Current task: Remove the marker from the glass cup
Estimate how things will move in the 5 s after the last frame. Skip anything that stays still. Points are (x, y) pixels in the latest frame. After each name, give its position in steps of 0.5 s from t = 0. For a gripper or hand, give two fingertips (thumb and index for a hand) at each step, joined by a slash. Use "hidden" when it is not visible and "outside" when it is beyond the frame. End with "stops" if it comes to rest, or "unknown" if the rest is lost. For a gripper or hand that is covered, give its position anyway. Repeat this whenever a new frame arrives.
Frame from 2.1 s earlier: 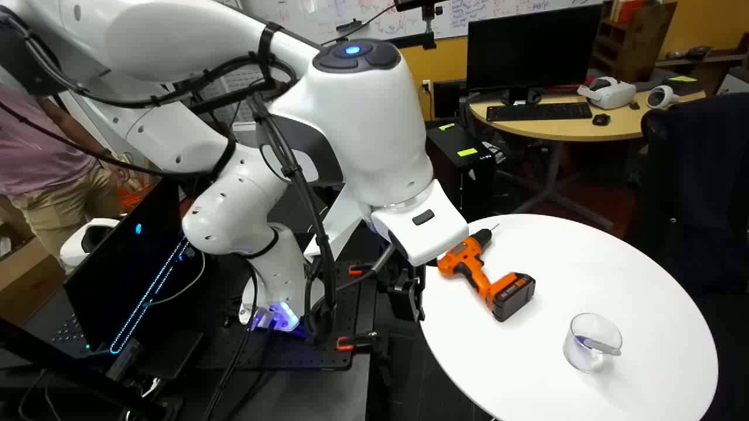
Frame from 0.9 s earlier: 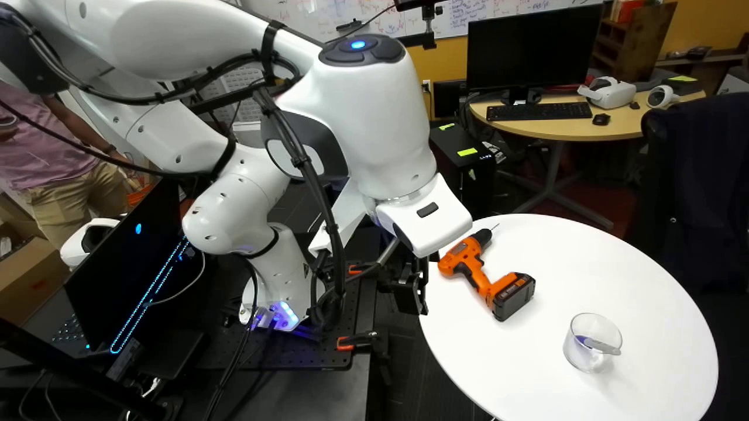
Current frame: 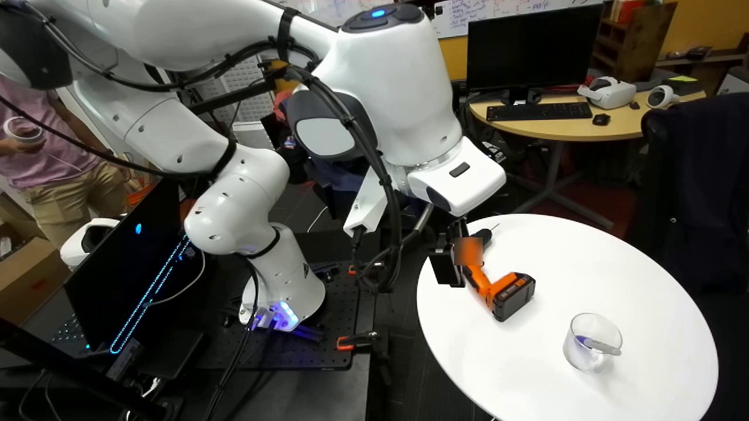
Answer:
human hand: (29, 133)/(42, 143) (46, 146)/(60, 157) (55, 157)/(69, 168) (63, 167)/(75, 177) (71, 177)/(82, 186) (78, 184)/(88, 193) (83, 186)/(92, 196) (62, 172)/(73, 181) (65, 174)/(75, 183) (70, 179)/(80, 189) (74, 184)/(84, 194)
gripper: (459, 284)/(462, 239) (494, 281)/(491, 236) (528, 300)/(520, 253) (544, 315)/(532, 268) (559, 325)/(544, 279) (574, 342)/(557, 294) (598, 360)/(578, 310) (597, 363)/(577, 312) (598, 366)/(579, 315) (607, 361)/(585, 311) (616, 369)/(592, 318)

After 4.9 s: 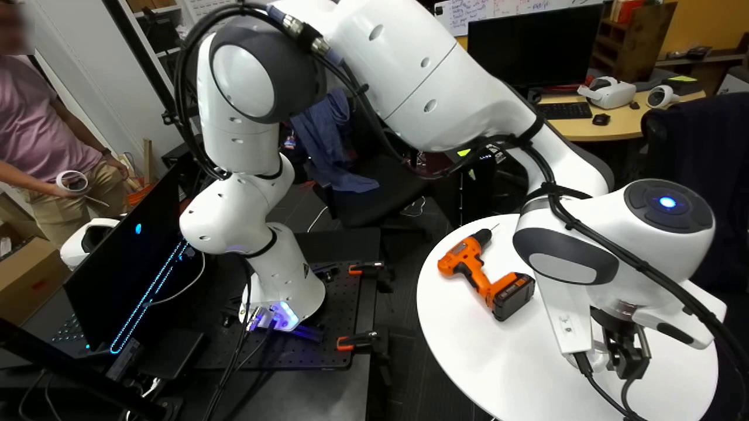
blue-capped marker: (598, 345) hidden hidden hidden hidden hidden (598, 333) (602, 319) (607, 290) (599, 271) (591, 262)
clear glass cup: (592, 341) (592, 341) (592, 341) (593, 345) (597, 355) stops
human hand: (74, 184)/(84, 194) (73, 184)/(83, 194) (69, 181)/(80, 192) (66, 178)/(76, 187) (61, 166)/(73, 175) (52, 154)/(65, 165) (36, 137)/(51, 148) (30, 125)/(45, 135) (53, 117)/(68, 125) (74, 116)/(88, 123) (90, 119)/(104, 125)
gripper: (614, 368)/(591, 317) (625, 374)/(601, 325) (618, 365)/(607, 342) (621, 360)/(614, 346) (624, 350)/(618, 340) (612, 344)/(608, 335) (609, 335)/(604, 326) (612, 314)/(607, 305) (615, 277)/(609, 269) (605, 253)/(598, 248) (596, 240)/(588, 237)

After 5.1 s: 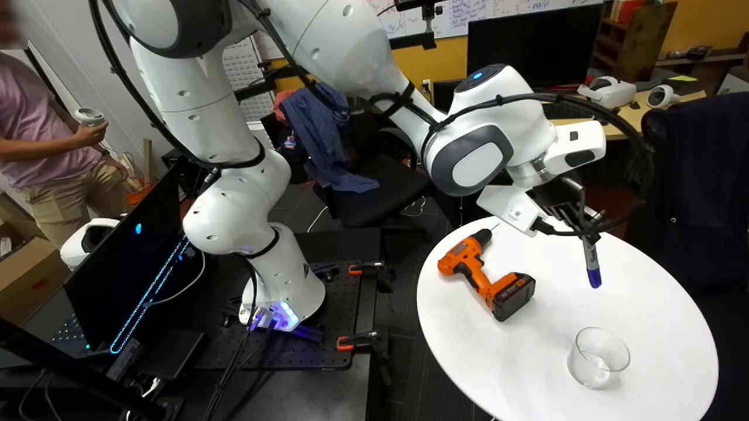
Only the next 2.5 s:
blue-capped marker: (590, 261) (588, 257) (584, 263) (578, 274) (571, 283) (562, 285)
human hand: (92, 119)/(107, 125) (100, 125)/(114, 130) (104, 129)/(118, 134) stops
gripper: (595, 240)/(588, 236) (595, 233)/(588, 230) (585, 243)/(578, 241) (579, 257)/(572, 255) (586, 261)/(565, 256) (596, 260)/(558, 251)

